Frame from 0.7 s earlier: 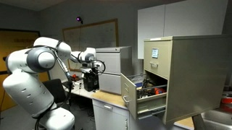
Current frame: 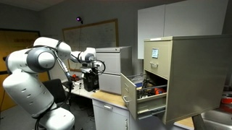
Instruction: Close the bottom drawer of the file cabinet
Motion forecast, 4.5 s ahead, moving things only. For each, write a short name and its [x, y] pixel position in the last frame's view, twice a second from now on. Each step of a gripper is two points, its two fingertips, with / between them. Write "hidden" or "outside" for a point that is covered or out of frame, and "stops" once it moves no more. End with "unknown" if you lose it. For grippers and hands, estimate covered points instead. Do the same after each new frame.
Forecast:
beige metal file drawer: [144, 95] [144, 95] [144, 95] [144, 95] [145, 94] [148, 94] [151, 93] [154, 92] [155, 91] [156, 91]
gripper: [96, 83]/[90, 81] [99, 84]/[93, 83] [105, 87]/[102, 88] [113, 88]/[113, 88] [122, 85]/[122, 85] [132, 86]/[132, 86] [141, 85]/[141, 85] [145, 84]/[145, 84] [148, 81]/[148, 81] [150, 78]/[150, 78]

